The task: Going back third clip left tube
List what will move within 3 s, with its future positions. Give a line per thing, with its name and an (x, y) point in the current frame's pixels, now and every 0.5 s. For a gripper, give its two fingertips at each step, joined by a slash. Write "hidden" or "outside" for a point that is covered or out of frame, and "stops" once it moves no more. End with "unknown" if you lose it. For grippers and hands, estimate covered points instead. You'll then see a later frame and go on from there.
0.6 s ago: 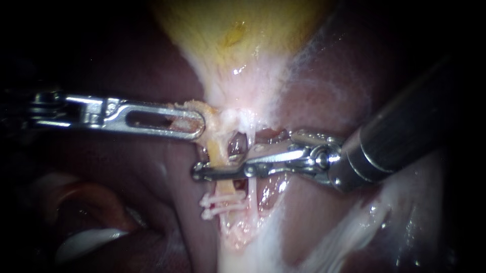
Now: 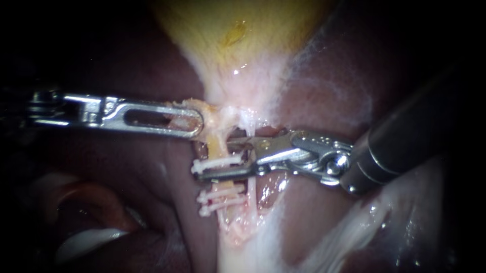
right gripper: (202, 146)/(195, 176) (225, 142)/(220, 176) (249, 137)/(245, 177) (272, 132)/(270, 177) (289, 134)/(288, 180) (296, 134)/(297, 180) (298, 133)/(298, 180)

